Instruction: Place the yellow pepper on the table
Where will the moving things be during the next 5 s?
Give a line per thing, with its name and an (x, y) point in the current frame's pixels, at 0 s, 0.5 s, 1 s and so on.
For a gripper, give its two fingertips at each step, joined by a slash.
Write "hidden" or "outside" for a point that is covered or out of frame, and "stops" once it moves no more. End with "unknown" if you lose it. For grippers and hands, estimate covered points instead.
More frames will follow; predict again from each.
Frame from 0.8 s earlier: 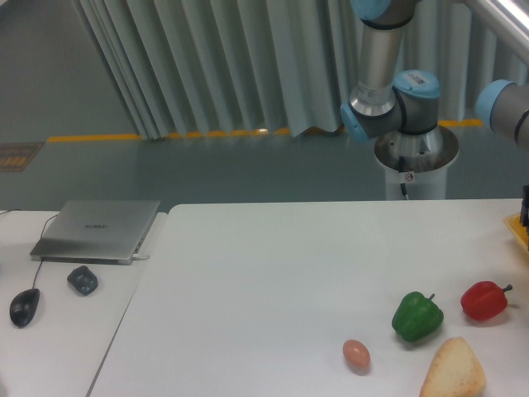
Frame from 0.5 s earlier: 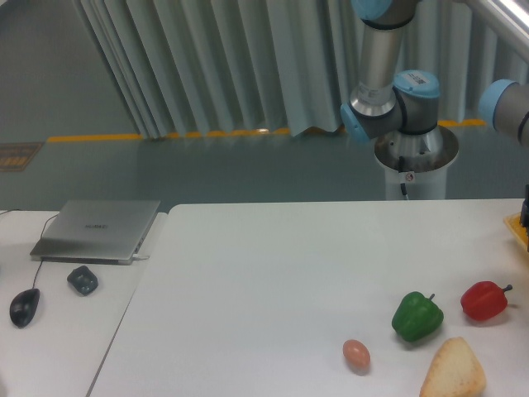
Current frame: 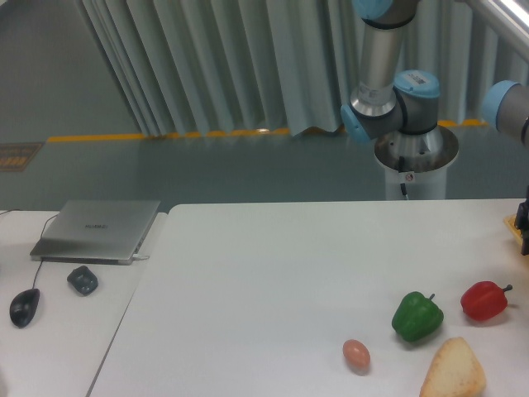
gripper: outside/(527, 254) outside outside outside outside outside outside outside outside outside outside

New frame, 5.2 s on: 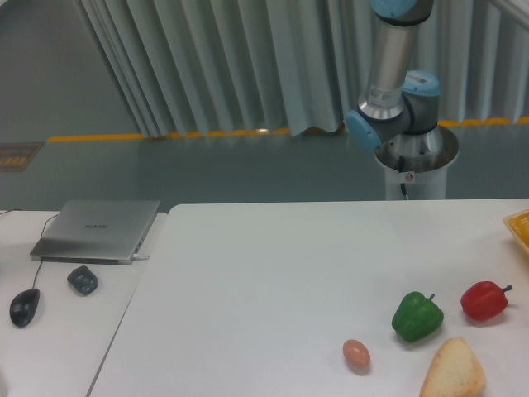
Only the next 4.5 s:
yellow bell pepper: hidden hidden (527, 266) (525, 303) (519, 332) (508, 336) (508, 348) stops
gripper: outside outside outside outside outside/(515, 325) (520, 343)/(498, 322) (527, 347)/(492, 312) outside/(499, 306) outside outside/(515, 242)

